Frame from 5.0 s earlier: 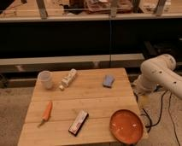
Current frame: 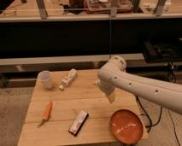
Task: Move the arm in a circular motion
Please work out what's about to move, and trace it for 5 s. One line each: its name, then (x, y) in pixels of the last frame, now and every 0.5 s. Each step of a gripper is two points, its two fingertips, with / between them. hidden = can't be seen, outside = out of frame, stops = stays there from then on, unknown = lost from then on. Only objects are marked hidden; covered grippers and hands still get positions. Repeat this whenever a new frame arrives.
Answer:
robot's right gripper: (110, 100)/(95, 85) (115, 101)/(98, 87) (115, 99)/(98, 86) (117, 99)/(101, 86) (127, 110)/(110, 94) (121, 119)/(101, 105) (100, 113)/(79, 104) (90, 95)/(71, 88) (94, 81)/(77, 74) (111, 78)/(96, 68) (128, 90)/(114, 76)

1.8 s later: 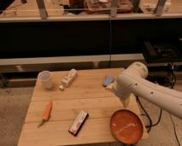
robot's right gripper: (124, 104)/(107, 89) (127, 118)/(108, 102) (110, 117)/(89, 105) (91, 104)/(71, 96) (91, 86)/(73, 79) (103, 77)/(88, 69) (121, 83)/(107, 71) (135, 100)/(120, 86) (132, 112)/(113, 99) (113, 118)/(91, 108) (92, 108)/(70, 102)

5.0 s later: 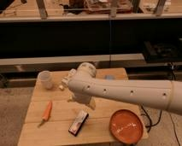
robot's right gripper: (92, 108)/(70, 102) (88, 89)/(69, 83) (100, 80)/(84, 71) (118, 84)/(104, 73) (131, 101)/(115, 86) (125, 118)/(106, 104) (105, 123)/(83, 112) (85, 106)/(62, 101) (85, 88)/(65, 83) (100, 79)/(83, 72) (116, 83)/(101, 74)

